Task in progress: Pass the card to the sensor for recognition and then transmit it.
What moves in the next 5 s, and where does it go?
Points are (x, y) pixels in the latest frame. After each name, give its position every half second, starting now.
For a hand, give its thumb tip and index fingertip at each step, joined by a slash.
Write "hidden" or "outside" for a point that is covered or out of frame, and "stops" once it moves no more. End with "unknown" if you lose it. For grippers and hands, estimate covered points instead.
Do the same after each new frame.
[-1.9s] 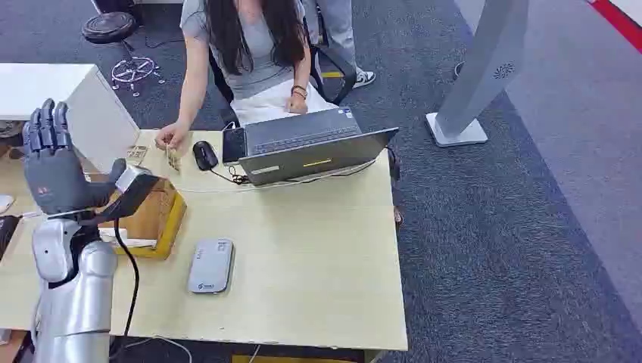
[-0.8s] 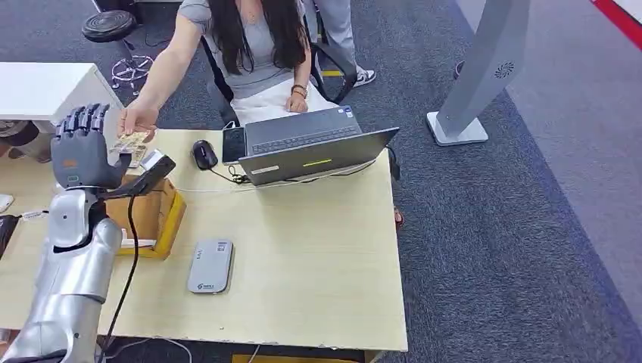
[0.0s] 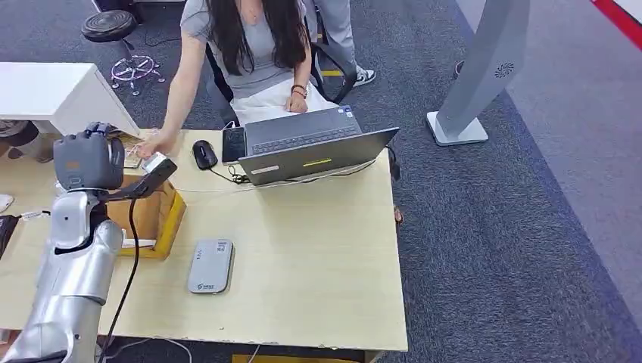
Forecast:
yellow patterned card: (124, 135) (189, 192) (229, 229) (227, 240) (221, 242) (208, 242) (208, 242) (208, 242) (190, 213) (159, 166) (129, 119)
robot hand: (117, 141)/(110, 127) (182, 196)/(178, 180) (223, 231)/(220, 214) (222, 241)/(223, 225) (217, 244)/(219, 228) (205, 247)/(209, 230) (205, 247)/(209, 230) (205, 247)/(209, 230) (187, 219)/(188, 202) (157, 173)/(154, 155) (127, 127)/(120, 109)
human hand on the left: (145, 154)/(136, 152) (169, 152)/(164, 158) (171, 152)/(167, 158) (172, 152)/(167, 158) (172, 152)/(167, 158) (172, 152)/(167, 158) (172, 152)/(167, 158) (172, 152)/(167, 158) (163, 143)/(160, 150) (149, 127)/(146, 135) (135, 111)/(133, 120)

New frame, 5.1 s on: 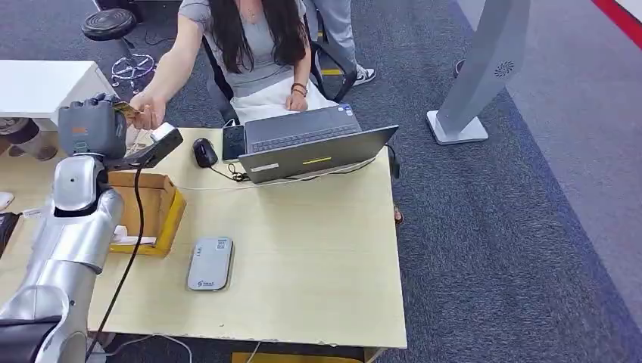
yellow patterned card: (123, 109) (140, 140) (163, 158) (175, 158) stops
yellow patterned card: hidden hidden hidden (93, 243) hidden hidden hidden hidden hidden (128, 239) (140, 230)
robot hand: (121, 117)/(113, 99) (131, 139)/(109, 89) (146, 184)/(121, 124) (156, 247)/(136, 187) (135, 274)/(115, 216) (124, 268)/(103, 213) (124, 263)/(104, 209) (128, 260)/(114, 206) (136, 253)/(124, 198) (138, 237)/(135, 216) (139, 234)/(139, 222)
human hand on the left: (132, 107)/(130, 117) (143, 135)/(138, 142) (160, 151)/(153, 156) (165, 152)/(158, 160) (168, 152)/(163, 161) stops

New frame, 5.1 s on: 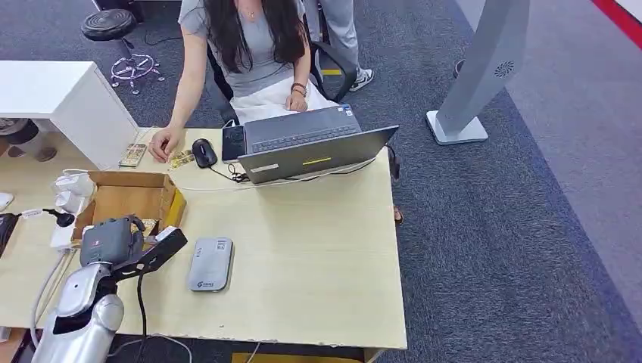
robot hand: (139, 234)/(139, 223) (149, 231)/(147, 211) (159, 229)/(155, 200) (180, 241)/(170, 183) (182, 244)/(170, 183) (175, 248)/(163, 187) (166, 252)/(154, 191) (156, 256)/(144, 195) (153, 259)/(142, 199) (147, 260)/(134, 201) (136, 258)/(119, 201)
human hand on the left: (167, 152)/(164, 160) (154, 169)/(151, 179) (141, 186)/(138, 198) (139, 209)/(128, 222) (117, 238)/(105, 248) (112, 238)/(100, 248) (112, 231)/(100, 240) (112, 225)/(99, 233) (132, 171)/(124, 177) (149, 139)/(146, 145) (163, 142)/(162, 148)

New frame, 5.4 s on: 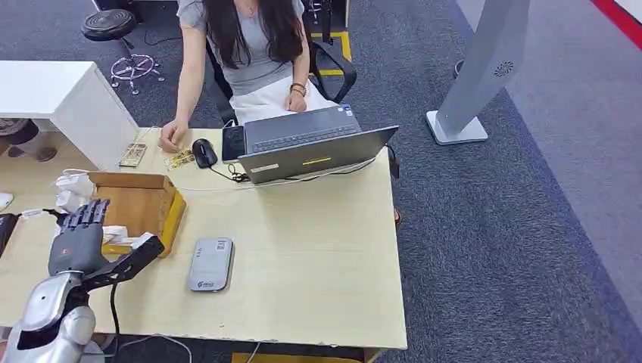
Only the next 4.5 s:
yellow patterned card: hidden hidden hidden hidden (129, 236) (127, 228) (124, 220) (92, 125) (63, 31) (61, 13)
robot hand: (126, 257)/(107, 201) (129, 256)/(109, 202) (132, 254)/(115, 203) (131, 249)/(120, 213) (125, 241)/(123, 225) (123, 233)/(120, 216) (120, 225)/(117, 208) (85, 133)/(82, 111) (56, 41)/(53, 20) (54, 22)/(49, 3)
human hand on the left: (175, 143)/(176, 150) (175, 143)/(176, 150) (176, 143)/(177, 150) (176, 143)/(177, 150) (176, 143)/(177, 150) (176, 143)/(177, 150) (176, 143)/(177, 150) (174, 140)/(175, 148) (132, 81)/(125, 98) (98, 41)/(85, 61)

